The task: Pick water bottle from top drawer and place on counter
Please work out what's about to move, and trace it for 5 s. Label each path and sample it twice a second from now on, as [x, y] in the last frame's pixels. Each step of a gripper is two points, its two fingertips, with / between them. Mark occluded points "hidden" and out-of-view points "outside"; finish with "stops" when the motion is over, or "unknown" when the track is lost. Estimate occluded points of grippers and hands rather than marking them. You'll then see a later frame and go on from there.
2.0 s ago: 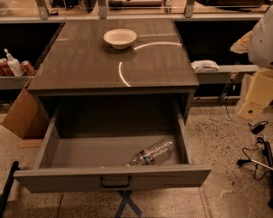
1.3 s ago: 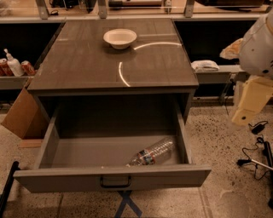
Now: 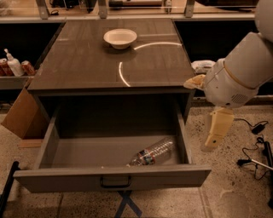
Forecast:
robot gripper with yellow fingers: [184, 85]/[206, 150] [176, 94]/[200, 154] [166, 98]/[191, 155] [158, 100]/[184, 155] [155, 103]/[182, 155] [149, 106]/[178, 156] [142, 112]/[174, 156] [138, 115]/[170, 157] [134, 118]/[167, 158] [132, 121]/[164, 160] [132, 126]/[160, 160]

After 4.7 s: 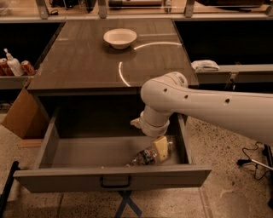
clear plastic water bottle: [153, 153] [150, 152] [148, 150] [146, 148] [146, 144] [150, 137] [164, 125] [173, 116] [172, 104] [170, 85] [163, 66]
robot gripper with yellow fingers: [131, 123]/[163, 161] [132, 128]/[158, 160] [134, 134]/[153, 158] [136, 137]/[150, 155] [138, 135]/[150, 150] [144, 129]/[154, 143] [158, 117]/[168, 132] [167, 108]/[177, 124] [166, 96]/[176, 112] [164, 76]/[174, 92] [158, 58]/[168, 73]

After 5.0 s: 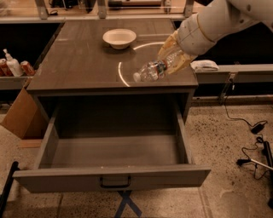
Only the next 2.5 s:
clear plastic water bottle: [163, 66] [155, 61] [147, 56] [145, 57] [154, 61] [155, 58]
robot gripper with yellow fingers: [158, 58]/[168, 73] [152, 53]/[160, 68] [144, 48]/[152, 63] [136, 41]/[146, 64] [132, 25]/[152, 75] [138, 24]/[158, 75]

